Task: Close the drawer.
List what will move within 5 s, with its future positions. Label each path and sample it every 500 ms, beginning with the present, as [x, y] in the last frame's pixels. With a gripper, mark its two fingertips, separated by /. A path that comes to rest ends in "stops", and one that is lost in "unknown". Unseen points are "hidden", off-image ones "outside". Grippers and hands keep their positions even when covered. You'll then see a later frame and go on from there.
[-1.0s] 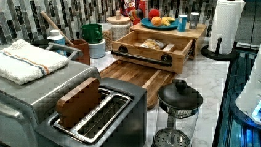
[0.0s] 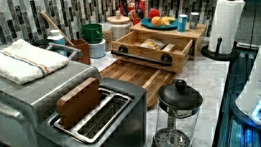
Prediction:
wooden drawer with black handle: [153, 50] [153, 50] [153, 50] [153, 50] [153, 50] [153, 50] [154, 48] [158, 45] [162, 41] [166, 37] [167, 37]
black robot gripper: [126, 9]/[136, 9] [125, 25]/[133, 25] [125, 41]/[130, 41] [125, 55]/[128, 56] [128, 65]/[131, 65] [136, 70]/[139, 70] [138, 67]/[140, 67] [143, 63]/[145, 63] [149, 55]/[151, 55] [154, 48]/[156, 48] [155, 47]/[157, 47]

